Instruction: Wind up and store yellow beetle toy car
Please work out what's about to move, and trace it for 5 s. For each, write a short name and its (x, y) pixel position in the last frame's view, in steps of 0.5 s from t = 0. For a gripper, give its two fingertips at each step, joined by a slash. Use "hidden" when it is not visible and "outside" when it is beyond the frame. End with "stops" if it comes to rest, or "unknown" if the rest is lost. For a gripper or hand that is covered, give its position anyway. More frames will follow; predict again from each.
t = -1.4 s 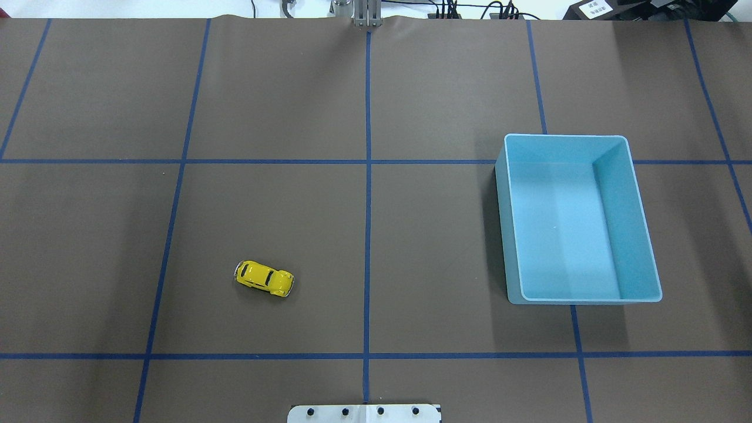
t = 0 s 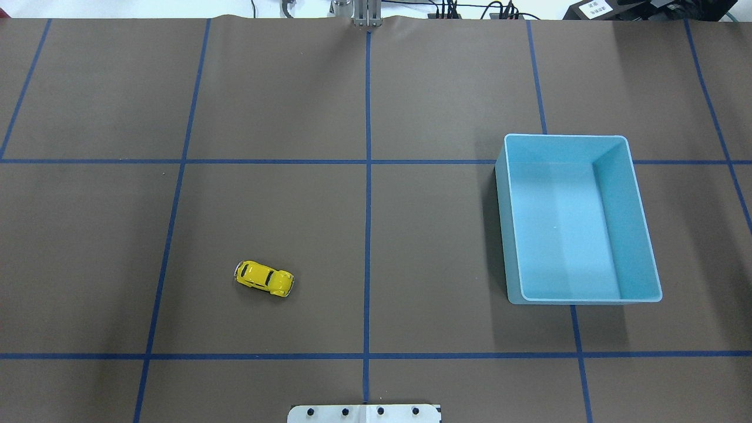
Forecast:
robot's left gripper: outside outside (1, 162)/(31, 191) (139, 194)/(156, 235) (226, 242)/(232, 290) (251, 234)/(243, 283) (275, 225)/(264, 271) (287, 247)/(274, 292) (291, 261)/(276, 304) stops

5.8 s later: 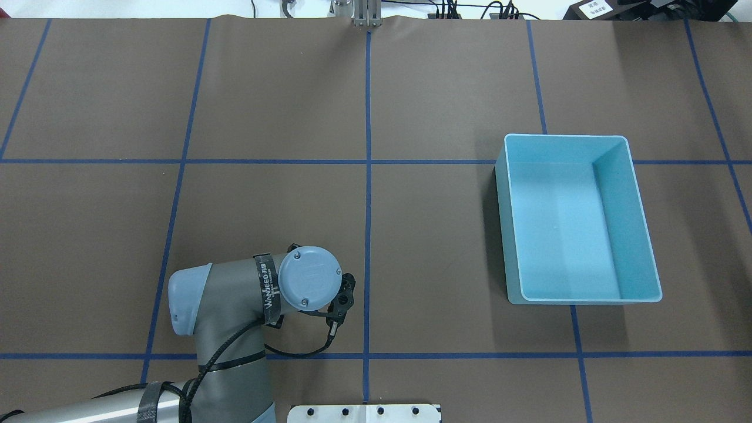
yellow beetle toy car: hidden hidden hidden hidden hidden (202, 216) (197, 230) (190, 237) (184, 241) (178, 245) (175, 247)
robot's left gripper: (289, 268)/(275, 306) (290, 271)/(277, 307) (291, 272)/(278, 305) (289, 270)/(281, 293) (267, 228)/(261, 253) (229, 202)/(228, 228) (223, 217)/(220, 242) (208, 227)/(203, 251) (199, 231)/(195, 255) stops

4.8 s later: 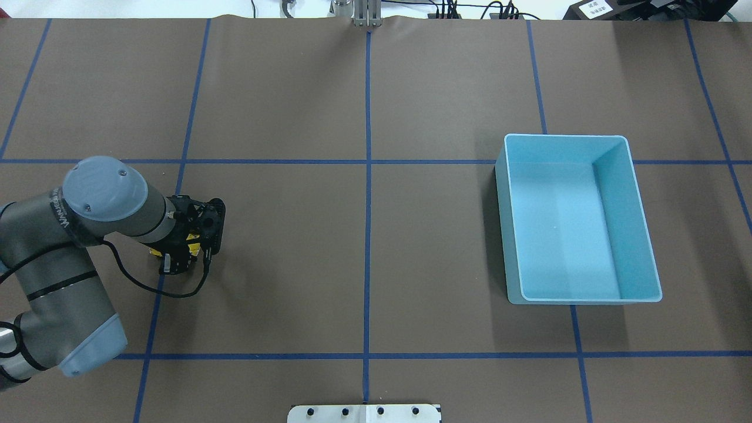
yellow beetle toy car: (176, 247) (173, 248) (168, 249) (164, 250) (156, 252) (148, 254) hidden hidden hidden (122, 260) (118, 260)
robot's left gripper: (200, 234)/(196, 258) (197, 236)/(193, 260) (192, 238)/(188, 262) (192, 239)/(187, 262) (185, 242)/(180, 265) (179, 246)/(174, 269) (172, 249)/(167, 272) (165, 249)/(160, 273) (158, 251)/(153, 275) (151, 251)/(146, 274) (147, 250)/(142, 274)

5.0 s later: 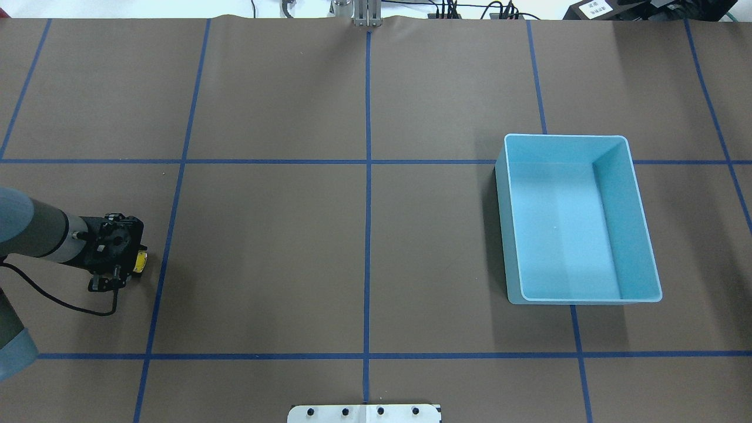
yellow beetle toy car: (119, 260) (112, 262) (126, 264) (161, 269) (302, 283) (433, 298) (448, 299) (464, 301) (479, 303) stops
robot's left gripper: (147, 250)/(142, 274) (140, 253)/(135, 276) (136, 254)/(130, 278) (120, 228)/(112, 271) (85, 207)/(82, 249) (25, 186)/(36, 225) outside/(2, 219) outside outside outside outside
robot's right gripper: outside outside outside outside outside outside outside outside outside outside (675, 197)/(715, 179)

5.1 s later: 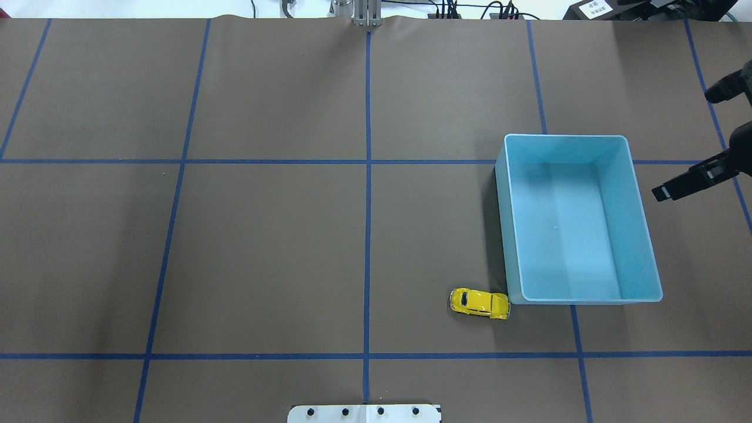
robot's right gripper: (658, 196)/(697, 175) (599, 208)/(630, 171) (547, 254)/(562, 202) (499, 286)/(509, 234) (485, 317)/(492, 264) (475, 328)/(479, 277) (473, 333)/(476, 283) (471, 334)/(474, 286) (475, 334)/(478, 286) stops

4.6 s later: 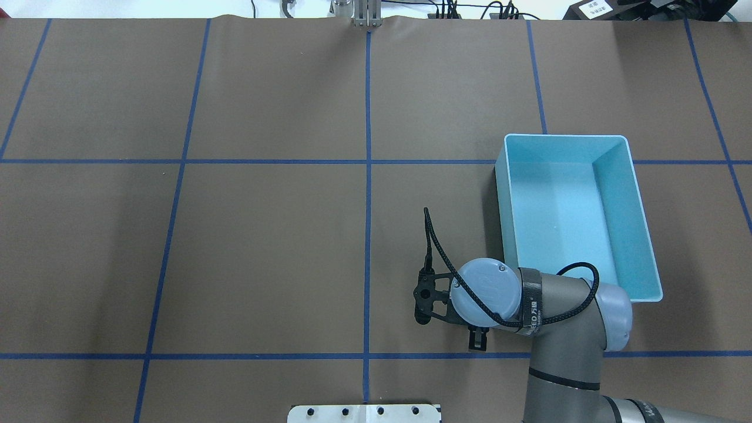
yellow beetle toy car: hidden hidden hidden hidden hidden (568, 202) (560, 217) (553, 230) stops
robot's right gripper: (476, 334)/(479, 287) (476, 326)/(479, 292) (465, 316)/(468, 292) (457, 268)/(461, 242) (535, 207)/(534, 181) (575, 212)/(572, 190) (560, 230)/(558, 209) (555, 245)/(553, 218) (563, 236)/(561, 192) (614, 182)/(628, 137) (719, 125)/outside

